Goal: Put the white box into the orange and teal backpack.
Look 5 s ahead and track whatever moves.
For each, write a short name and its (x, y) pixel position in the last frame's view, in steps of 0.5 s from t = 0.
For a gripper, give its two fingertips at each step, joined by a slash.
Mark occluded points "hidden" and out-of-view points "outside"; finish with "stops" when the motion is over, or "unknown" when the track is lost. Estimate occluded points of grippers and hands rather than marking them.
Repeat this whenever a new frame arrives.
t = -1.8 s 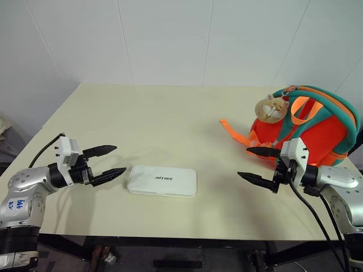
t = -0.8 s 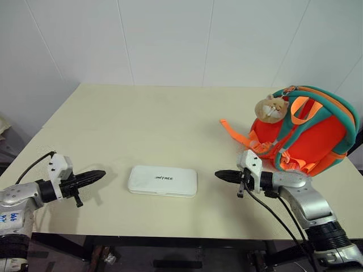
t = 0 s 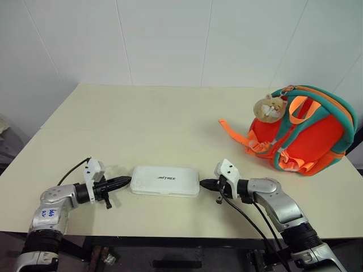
white box: (165, 181) (180, 181) (188, 181) (189, 181) (189, 181) (190, 181) (189, 179) (184, 179) (180, 177) (173, 163) (165, 162)
left gripper: (131, 178)/(132, 179) (146, 180)/(147, 182) (153, 181)/(153, 183) (144, 179)/(146, 182) (146, 179)/(148, 181) (158, 181)/(161, 178) (166, 179)/(170, 174) (166, 177)/(170, 172) (163, 176)/(167, 172) (154, 166)/(157, 162) (147, 166)/(150, 162)
right gripper: (200, 182)/(199, 183) (215, 181)/(214, 183) (223, 182)/(222, 183) (237, 180)/(233, 189) (239, 178)/(231, 191) (227, 178)/(218, 188) (222, 180)/(212, 190) (217, 183)/(208, 195) (219, 184)/(211, 196) (242, 170)/(230, 181) (295, 151)/(274, 157)

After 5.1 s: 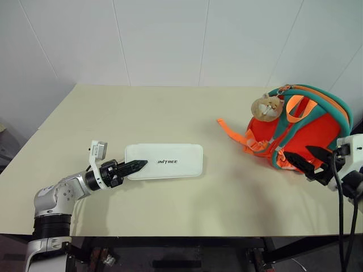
white box: (164, 162) (162, 163) (155, 163) (142, 160) (128, 156) (128, 138) (145, 127) (156, 141) (188, 142) hidden hidden
orange and teal backpack: (301, 130) (298, 128) (285, 130) (257, 142) (228, 154) (223, 156) (223, 156) (225, 155) (225, 155) (222, 156) (218, 156)
plush hamster zipper charm: (267, 108) (264, 107) (252, 112) (228, 130) (203, 148) (202, 155) (203, 155) (203, 152) (202, 152) (200, 155) (198, 159)
left gripper: (145, 165)/(148, 162) (143, 167)/(146, 164) (137, 168)/(140, 164) (125, 165)/(128, 161) (113, 162)/(115, 158) (110, 146)/(112, 142) (124, 137)/(126, 134) (137, 143)/(140, 147) (170, 135)/(174, 144) (177, 136)/(179, 150) (185, 137)/(184, 155)
right gripper: (306, 147)/(283, 152) (275, 137)/(262, 137) (255, 136)/(248, 134) (240, 153)/(233, 151) (224, 171)/(219, 168) (223, 173)/(218, 170) (220, 173)/(215, 170) (218, 173)/(213, 171) (216, 173)/(210, 171) (213, 174)/(208, 172) (211, 175)/(205, 173)

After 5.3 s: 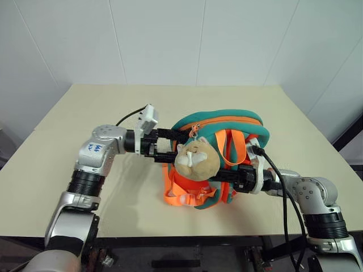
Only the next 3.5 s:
plush hamster zipper charm: (197, 160) (191, 157) (191, 155) (183, 152) (157, 149) (150, 162) (159, 175) (154, 171)
left gripper: (190, 137)/(188, 159) (164, 128)/(160, 149) (182, 137)/(183, 161) (188, 143)/(193, 164) (162, 142)/(166, 153) (156, 159)/(160, 164) (165, 174)/(169, 179) (156, 157)/(161, 177)
right gripper: (209, 176)/(204, 174) (208, 175)/(203, 173) (206, 174)/(201, 172) (205, 173)/(200, 171) (203, 172)/(198, 170) (203, 173)/(198, 171) (203, 173)/(198, 171) (214, 177)/(209, 177)

